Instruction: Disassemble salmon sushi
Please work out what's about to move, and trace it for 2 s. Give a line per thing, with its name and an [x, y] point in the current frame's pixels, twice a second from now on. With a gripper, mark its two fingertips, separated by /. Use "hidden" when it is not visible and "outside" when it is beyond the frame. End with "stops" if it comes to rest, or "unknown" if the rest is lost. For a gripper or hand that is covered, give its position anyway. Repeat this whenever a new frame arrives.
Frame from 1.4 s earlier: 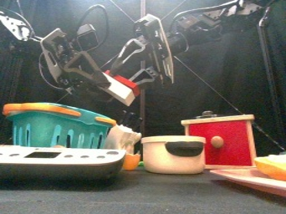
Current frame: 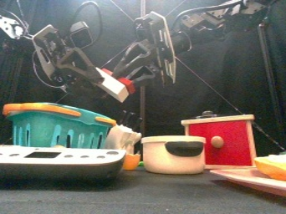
white wooden rice block: [112, 85] [113, 89] [115, 92] [107, 88] [97, 137]
red salmon slice: [118, 81] [120, 84] [123, 87] [114, 81] [110, 82]
left gripper: [103, 81]/[105, 96] [102, 83]/[104, 95] [101, 86]/[102, 94] [97, 79]/[104, 99] [106, 84]/[109, 97]
right gripper: [114, 77]/[124, 85] [114, 79]/[125, 87] [115, 82]/[126, 88] [108, 76]/[119, 84] [102, 76]/[115, 84]

